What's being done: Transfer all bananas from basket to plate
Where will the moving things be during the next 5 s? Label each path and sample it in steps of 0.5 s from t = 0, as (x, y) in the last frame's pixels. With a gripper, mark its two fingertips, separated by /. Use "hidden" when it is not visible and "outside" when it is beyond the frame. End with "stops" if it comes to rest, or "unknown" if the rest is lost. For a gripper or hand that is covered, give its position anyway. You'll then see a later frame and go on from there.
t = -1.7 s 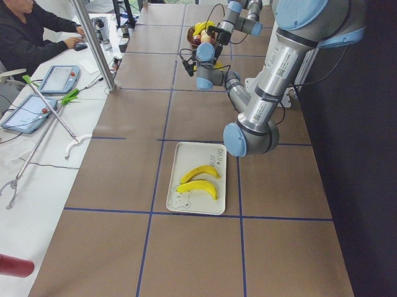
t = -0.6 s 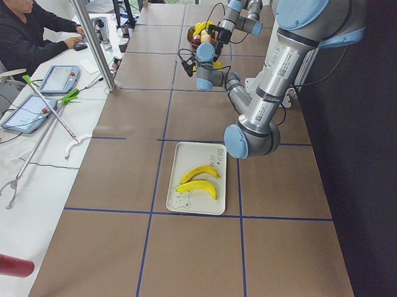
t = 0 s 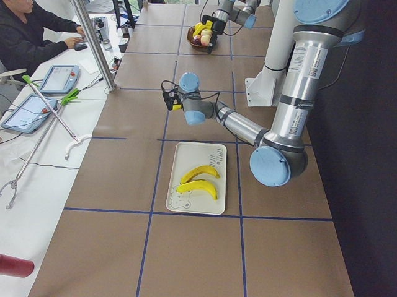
yellow banana: (189, 108) (194, 140) (197, 163) stops
yellow banana: (203, 27) (203, 27) (203, 27) (203, 27) (203, 27) (203, 27) (203, 27) (203, 27) (203, 27) (196, 31) (189, 35)
robot's left gripper: (183, 112)/(181, 107) (187, 153)/(185, 147) (187, 163)/(184, 148) (187, 157)/(184, 140) (184, 149)/(181, 133) (181, 146)/(179, 130) (181, 145)/(179, 129) (181, 144)/(179, 128) (181, 143)/(178, 128) (180, 142)/(178, 126) (179, 139)/(177, 123)
robot's right gripper: (208, 49)/(208, 51) (199, 38)/(199, 39) (194, 33)/(195, 32) (198, 28)/(198, 24) (205, 18)/(204, 15) (208, 21)/(207, 17) (207, 23)/(207, 19) (206, 24)/(206, 21) (206, 23)/(206, 22) (204, 18)/(203, 17) (194, 15)/(194, 15)

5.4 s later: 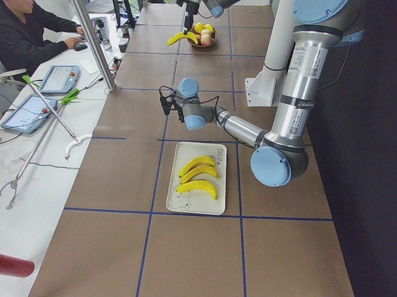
yellow banana: (182, 38) (191, 52) (200, 65) (202, 69) (203, 68) (203, 68) (200, 69) (199, 90) (199, 119) (200, 148) (199, 153)
robot's left gripper: (180, 121)/(175, 106) (184, 93)/(177, 78) (191, 79)/(184, 65) (194, 78)/(187, 65) (196, 76)/(189, 63) (196, 73)/(192, 66) (195, 72)/(192, 67) (186, 88)/(184, 83) (189, 136)/(188, 131) (193, 151)/(192, 146) (192, 150)/(191, 144)
robot's right gripper: (185, 31)/(187, 32) (199, 57)/(199, 58) (207, 67)/(207, 67) (207, 67)/(207, 67) (207, 66)/(207, 67) (207, 66)/(207, 66) (207, 62)/(208, 64) (203, 45)/(204, 47) (194, 28)/(194, 27) (193, 24)/(192, 21) (192, 24)/(192, 20)

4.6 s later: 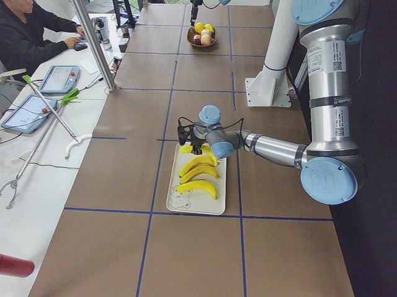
robot's left gripper: (193, 151)/(192, 146) (192, 149)/(191, 144) (193, 151)/(190, 136) (187, 154)/(186, 138) (172, 181)/(176, 163) (175, 214)/(180, 193) (179, 220)/(182, 197) stops
robot's right gripper: (192, 24)/(192, 21) (192, 24)/(192, 20) (193, 22)/(191, 19) (193, 15)/(191, 10) (195, 4)/outside (196, 1)/outside (196, 1)/outside outside outside outside outside

